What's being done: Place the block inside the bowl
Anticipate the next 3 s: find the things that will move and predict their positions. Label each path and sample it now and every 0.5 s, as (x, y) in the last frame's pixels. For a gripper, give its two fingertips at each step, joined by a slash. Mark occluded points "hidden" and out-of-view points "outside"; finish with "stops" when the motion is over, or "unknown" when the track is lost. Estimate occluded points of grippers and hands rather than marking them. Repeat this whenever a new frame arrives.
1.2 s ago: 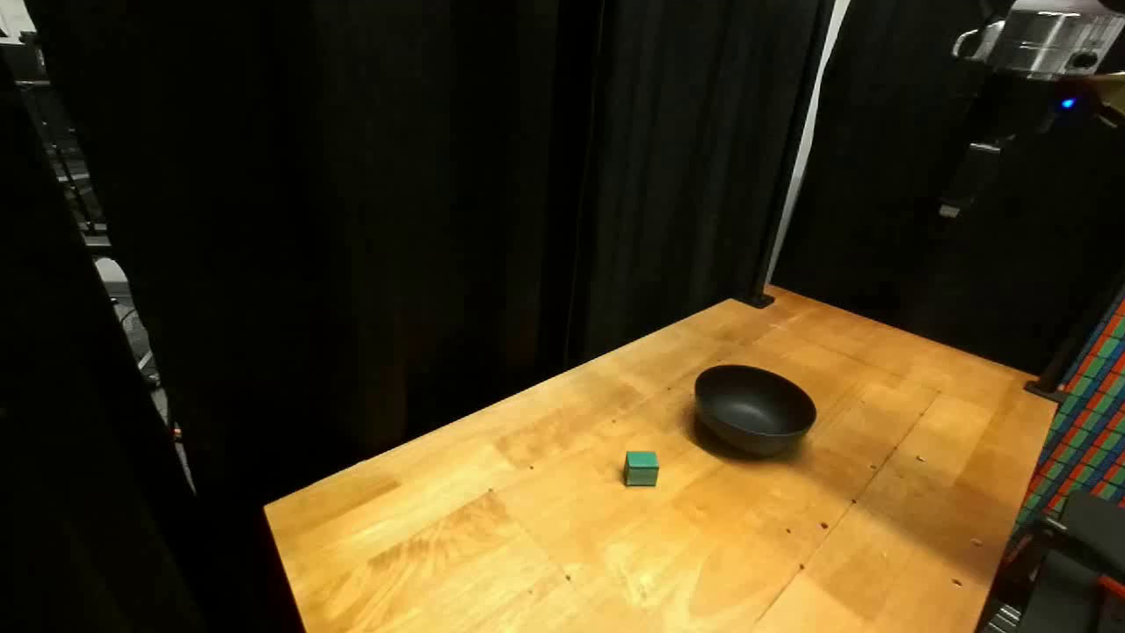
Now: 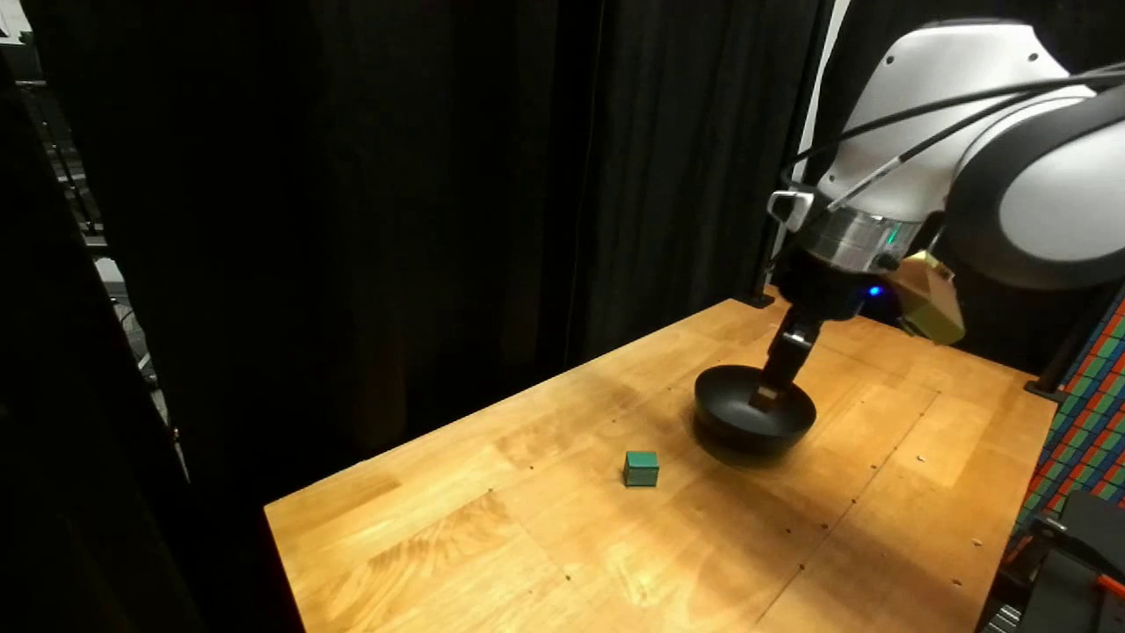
green block: (642, 469) (642, 469) (642, 469) (642, 468) (667, 403) (727, 349) (751, 416)
gripper: (774, 368)/(758, 407) (701, 419)/(681, 460) (664, 441)/(646, 485) (648, 455)/(637, 482) (663, 414)/(657, 429) (733, 339)/(726, 354) (779, 313)/(761, 346)

